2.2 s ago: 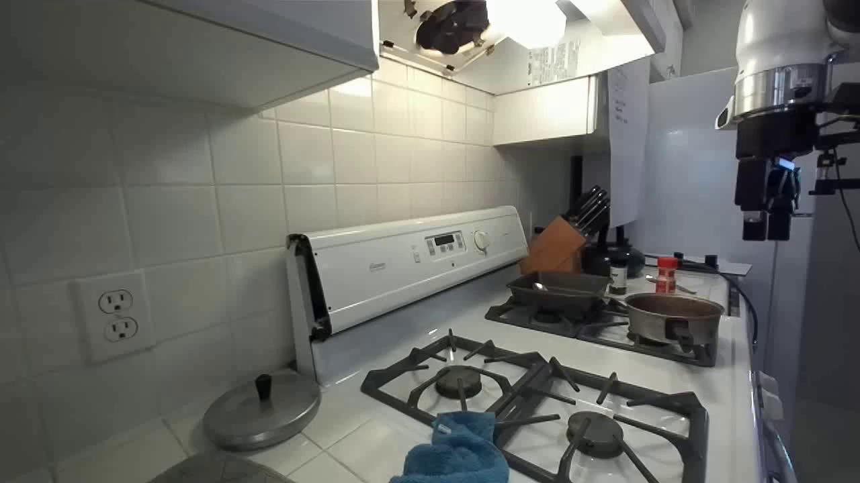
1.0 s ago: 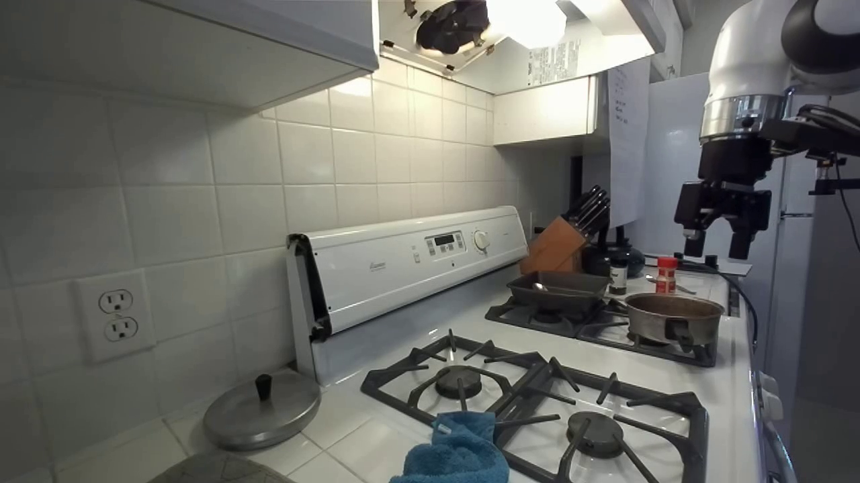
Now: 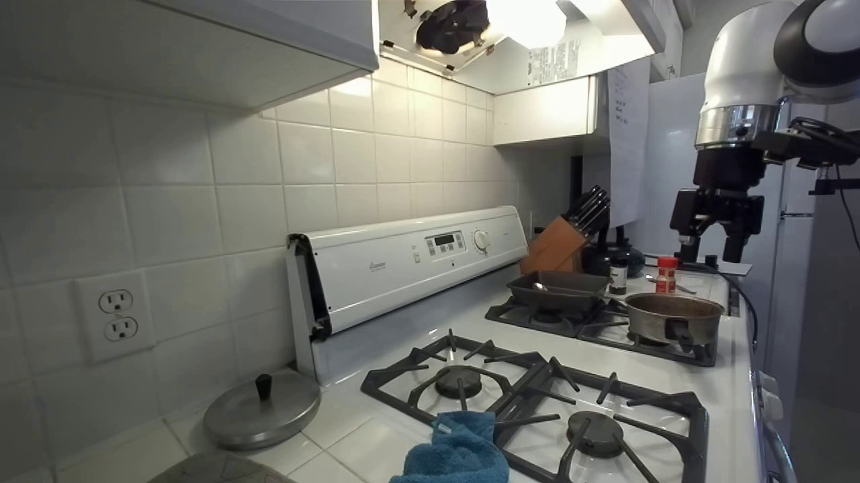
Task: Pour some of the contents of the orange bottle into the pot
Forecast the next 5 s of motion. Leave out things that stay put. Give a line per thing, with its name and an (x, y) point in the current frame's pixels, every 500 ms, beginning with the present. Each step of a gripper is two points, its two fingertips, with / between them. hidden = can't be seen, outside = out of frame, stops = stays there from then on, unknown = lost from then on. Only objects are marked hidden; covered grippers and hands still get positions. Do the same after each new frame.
gripper: (729, 261)/(689, 261) (743, 253)/(710, 255) (758, 249)/(721, 251) (762, 255)/(723, 257) (747, 252)/(709, 254) (729, 248)/(693, 253) (714, 256)/(678, 259) (701, 267)/(666, 271) (701, 265)/(667, 270) (690, 268)/(658, 273) (689, 273)/(659, 280)

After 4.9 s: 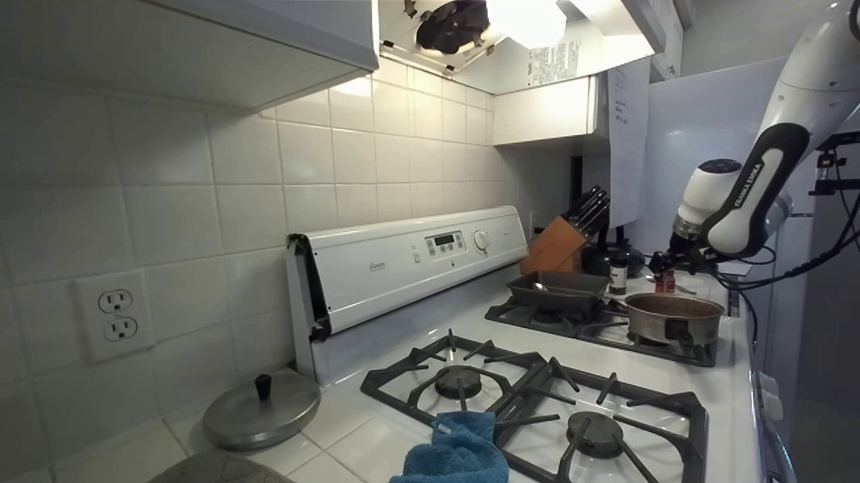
orange-capped spice bottle: (666, 276) (662, 274) (658, 271) (662, 264) (673, 254) (662, 250) (654, 251) (648, 252) (643, 253) (638, 262) (644, 264)
gripper: (688, 273)/(657, 280) (679, 279)/(660, 285) (664, 277)/(651, 283) (668, 267)/(660, 275) (675, 254)/(676, 265) (661, 247)/(670, 257) (647, 251)/(662, 261) (643, 252)/(660, 261) (636, 250)/(655, 259) (624, 262)/(646, 268) (628, 268)/(651, 269)

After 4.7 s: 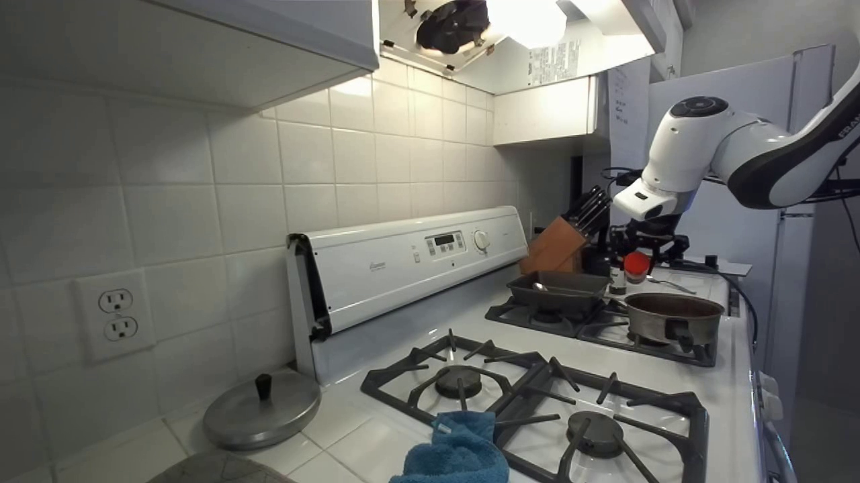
orange-capped spice bottle: (636, 267) (652, 261) (661, 250) (666, 251) (665, 252) (664, 255) (661, 259) (660, 262) stops
gripper: (622, 268)/(645, 272) (635, 263)/(657, 261) (642, 247)/(663, 241) (644, 251)/(664, 243) (645, 254)/(666, 246) (642, 260)/(662, 250) (641, 255)/(662, 245) (637, 263)/(659, 255) (636, 258)/(657, 251) (634, 269)/(655, 262) (632, 265)/(653, 259)

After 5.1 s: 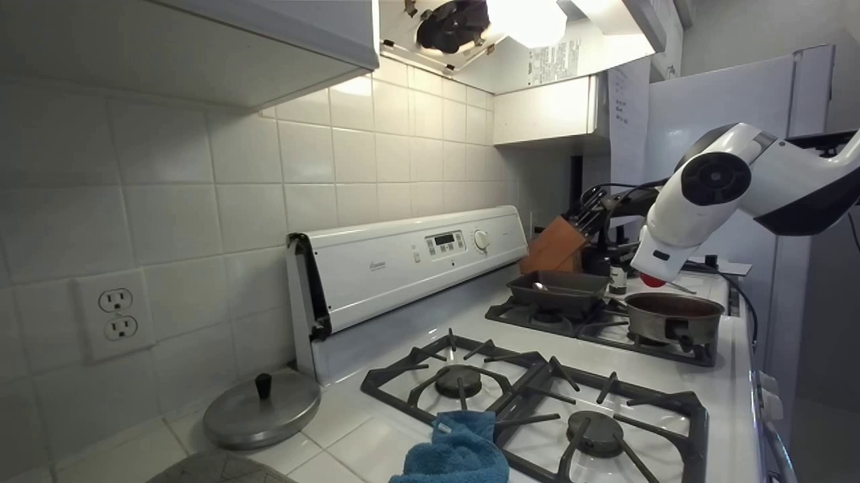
orange-capped spice bottle: (654, 266) (657, 276) (657, 269) (657, 277) (662, 270) (671, 275) (675, 274) (679, 263) (690, 258) (693, 258) (698, 268)
gripper: (630, 268)/(652, 263) (634, 278)/(655, 273) (633, 267)/(655, 262) (632, 281)/(654, 276) (638, 266)/(660, 261) (652, 278)/(674, 272) (653, 274)/(676, 271) (661, 261)/(684, 263) (674, 256)/(696, 263) (679, 257)/(701, 265) (683, 266)/(705, 274)

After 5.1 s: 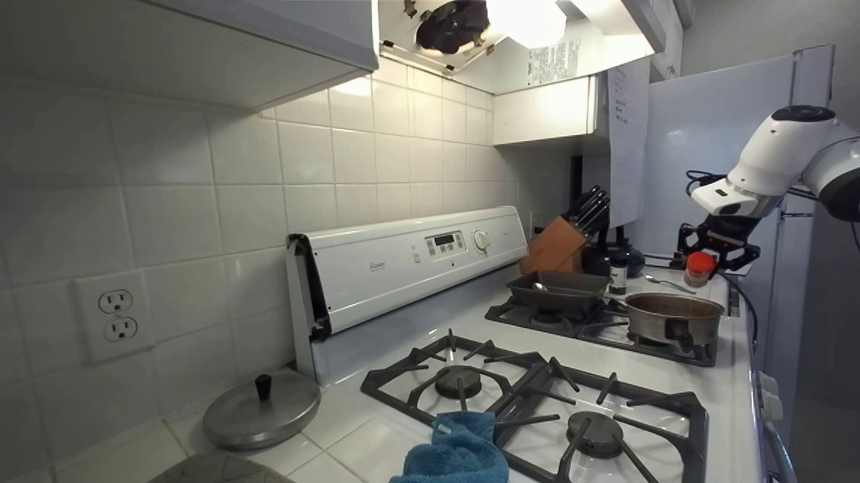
orange-capped spice bottle: (699, 270) (701, 288) (691, 274) (705, 256) (709, 251) (706, 254) (701, 258) (696, 263) (691, 271) (687, 277) (686, 280)
gripper: (684, 269)/(707, 277) (690, 286)/(712, 296) (678, 275)/(699, 285) (700, 248)/(721, 257) (698, 251)/(719, 260) (701, 252)/(720, 261) (692, 255)/(710, 264) (688, 266)/(705, 274) (683, 274)/(700, 282) (681, 280)/(698, 288) (680, 285)/(697, 293)

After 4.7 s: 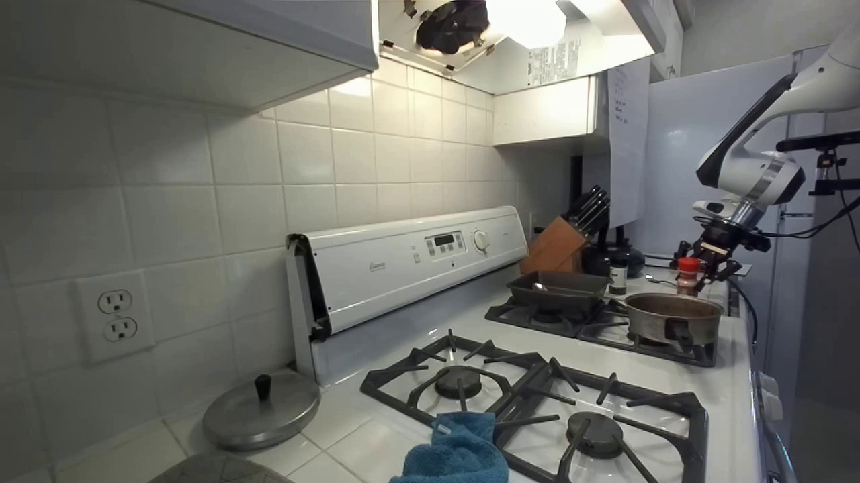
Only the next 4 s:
gripper: (681, 283)/(698, 291) (678, 284)/(695, 293) (673, 274)/(704, 289) (670, 260)/(702, 276) (677, 258)/(715, 270) (683, 252)/(727, 261) (676, 244)/(719, 255) (668, 244)/(703, 254) (645, 245)/(664, 254)

